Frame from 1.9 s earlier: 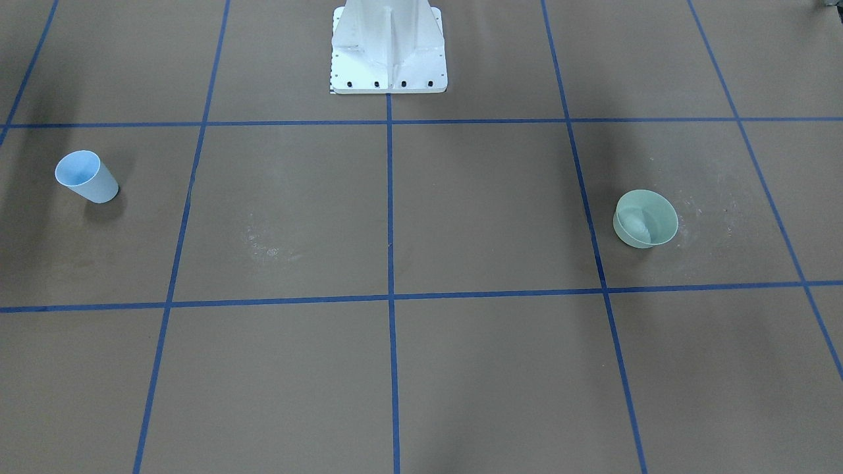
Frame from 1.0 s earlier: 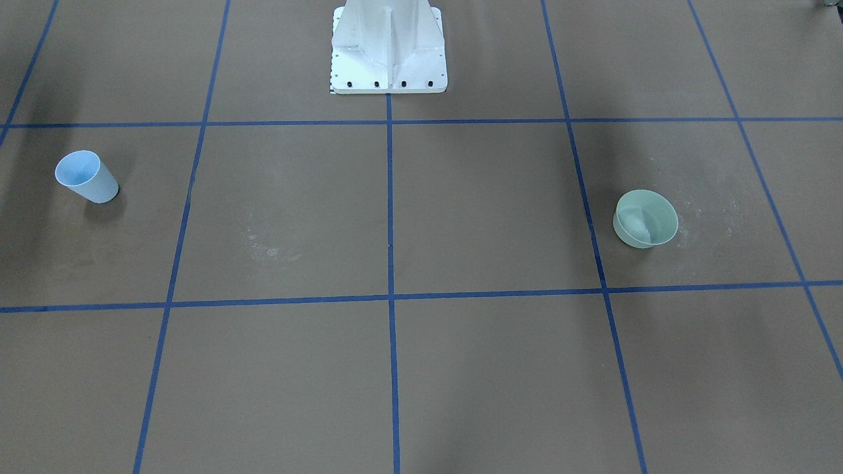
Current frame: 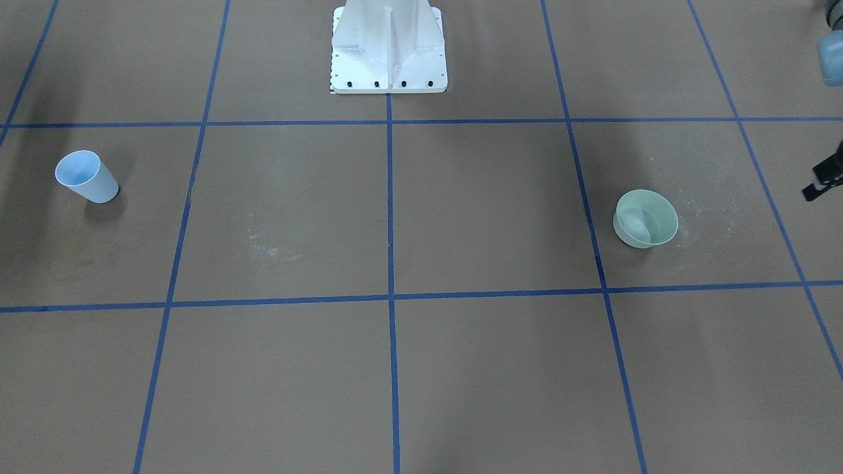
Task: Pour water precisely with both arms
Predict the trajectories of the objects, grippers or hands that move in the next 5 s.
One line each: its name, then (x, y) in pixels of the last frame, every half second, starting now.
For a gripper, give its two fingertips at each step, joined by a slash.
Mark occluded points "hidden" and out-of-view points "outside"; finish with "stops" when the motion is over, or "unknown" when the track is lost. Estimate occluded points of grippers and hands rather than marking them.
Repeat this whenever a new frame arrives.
pale green bowl: (645, 219) (645, 219) (645, 219) (645, 219) (645, 219) (641, 207) (590, 202) (524, 202) (431, 219) (391, 232) (391, 241)
robot's left gripper: (786, 201)/(744, 201) (715, 197)/(674, 200) (703, 204)/(664, 207) (691, 211)/(652, 213) (673, 214)/(654, 216) (660, 208)/(658, 208) (665, 199)/(663, 199) (534, 191)/(532, 192) (424, 211)/(423, 211) (413, 233)/(412, 234) (427, 235)/(411, 242)

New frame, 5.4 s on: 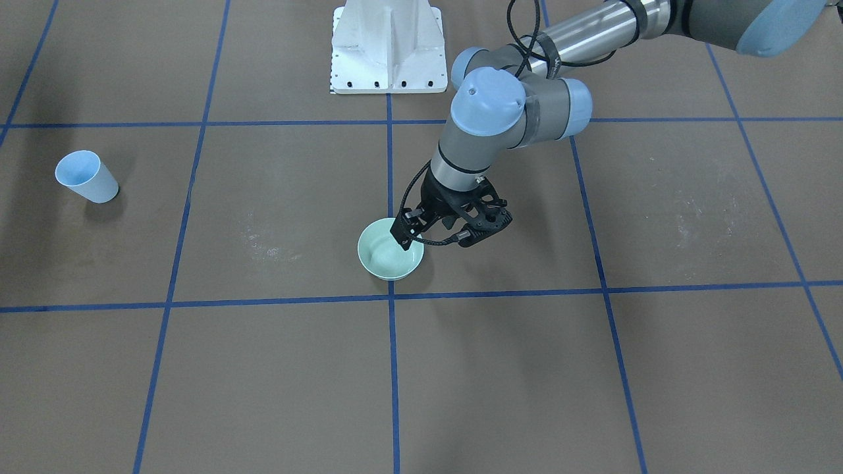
robot's left gripper: (445, 226)/(406, 244) (470, 222)/(431, 241) (484, 220)/(447, 239) (488, 220)/(451, 240) (487, 220)/(450, 239) (491, 220)/(455, 240) stops
robot's right gripper: outside outside outside (20, 125)/outside (77, 131)/(27, 119) (104, 129)/(55, 115) (114, 146)/(68, 133) (115, 162)/(68, 150) (110, 168)/(63, 157) (112, 173)/(66, 162) (112, 174)/(66, 163)

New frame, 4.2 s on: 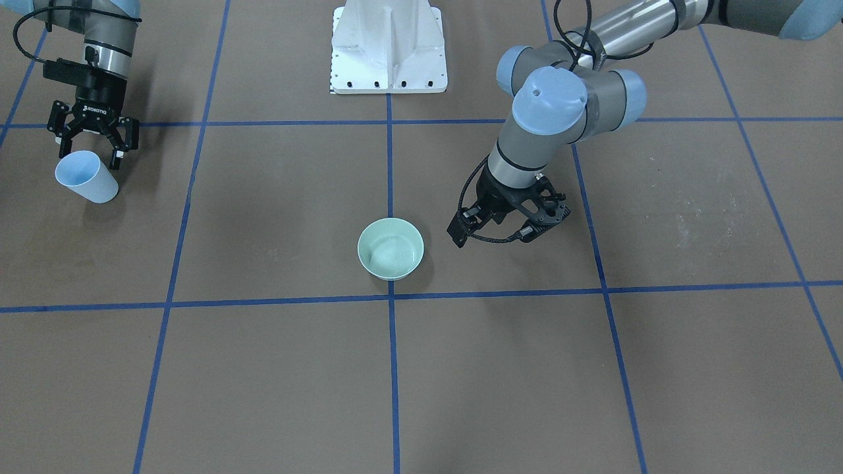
light blue cup: (88, 176) (88, 176) (88, 176) (88, 177) (85, 178) (84, 178) (82, 178) (85, 180) (93, 185) (101, 190) (147, 195)
robot's left gripper: (495, 222)/(459, 242) (496, 222)/(460, 242) (496, 222)/(460, 243) (496, 222)/(461, 243) (497, 223)/(462, 243) (500, 223)/(465, 244) (501, 223)/(466, 244) (501, 223)/(466, 244) (501, 223)/(466, 243) (504, 224)/(467, 242) (560, 228)/(518, 238)
robot's right gripper: (111, 170)/(64, 159) (112, 173)/(65, 163) (114, 174)/(67, 164) (113, 177)/(66, 166) (106, 182)/(59, 170) (103, 187)/(56, 175) (102, 190)/(55, 178) (102, 196)/(57, 184) (102, 201)/(65, 192) (108, 205)/(67, 202) (160, 208)/(115, 217)

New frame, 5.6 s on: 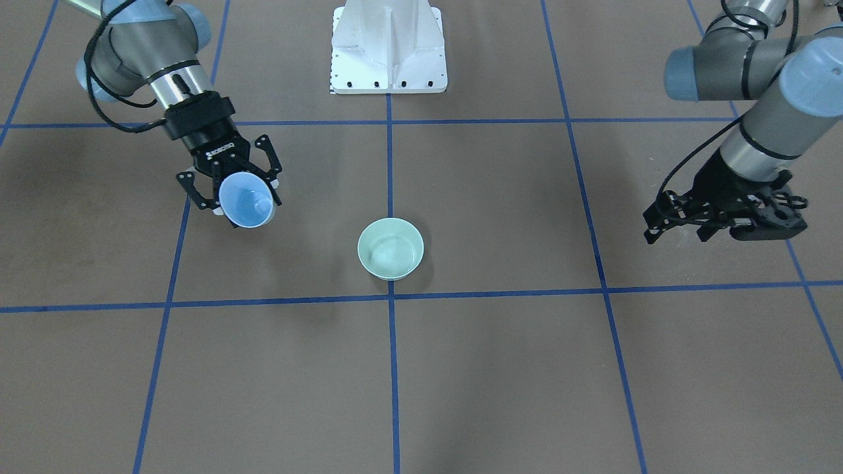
light blue cup: (246, 200) (295, 199) (340, 198) (345, 198) (350, 197) (355, 197) (359, 199) (364, 204) (368, 209) stops
robot's left gripper: (694, 237)/(645, 239) (732, 244)/(682, 245) (734, 246)/(684, 248) (734, 248)/(684, 250) (734, 249)/(684, 251) (734, 250)/(685, 252) stops
robot's right gripper: (271, 208)/(231, 227) (351, 207)/(315, 228) (369, 204)/(334, 226) (373, 202)/(339, 224) (371, 202)/(341, 223) (373, 197)/(344, 218) (376, 192)/(348, 211) (377, 203)/(348, 223) (379, 205)/(351, 224) stops

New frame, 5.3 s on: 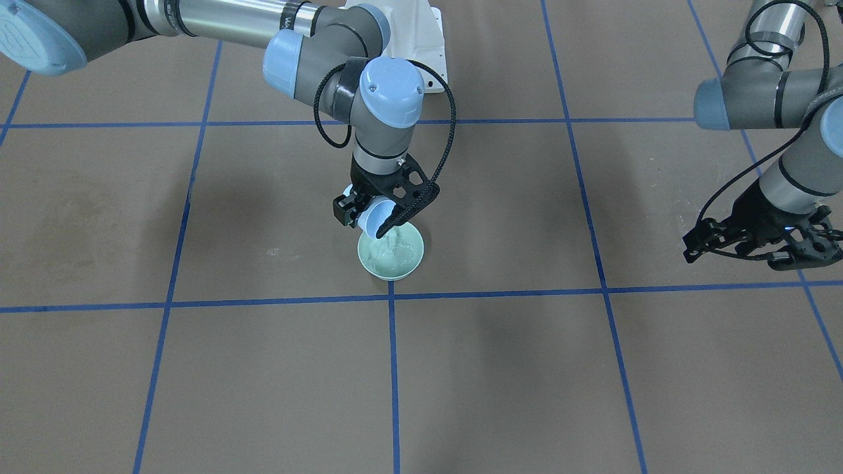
light blue cup: (373, 212) (370, 210) (376, 210) (372, 213) (360, 216) (270, 211) (139, 200) (89, 190) (67, 179) (91, 172) (109, 170)
robot's right gripper: (380, 203)/(353, 223) (374, 199)/(347, 219) (379, 199)/(353, 220) (389, 216)/(363, 238) (369, 218)/(336, 239) (293, 206)/(244, 217) (182, 219)/(128, 215) (61, 222)/(17, 204) (77, 204)/(41, 187) (118, 191)/(84, 179) (148, 185)/(114, 177)

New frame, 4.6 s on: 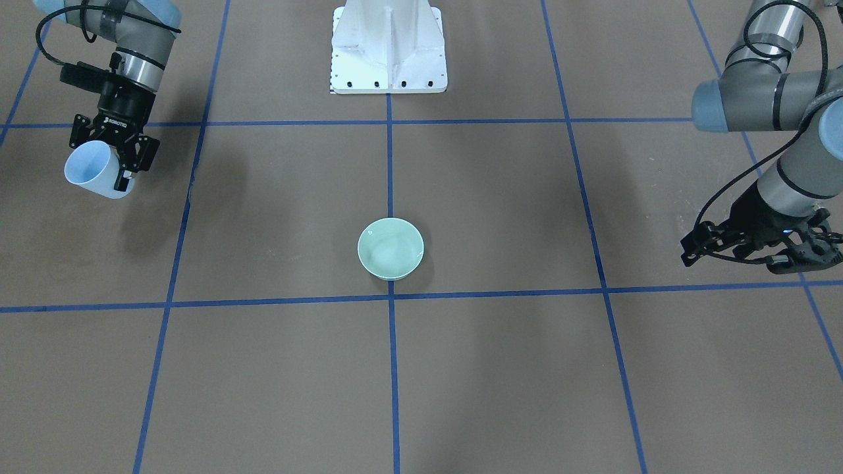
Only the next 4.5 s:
light blue cup: (99, 170) (112, 170) (125, 171) (138, 171) (143, 174) (147, 174) stops
robot's right gripper: (130, 187)/(96, 177) (150, 186)/(116, 178) (153, 189)/(119, 182) (157, 189)/(122, 182) (161, 188)/(122, 181) (166, 185)/(120, 177) (177, 179)/(132, 172) (179, 176)/(133, 170) (177, 174)/(131, 168) (181, 164)/(134, 159)

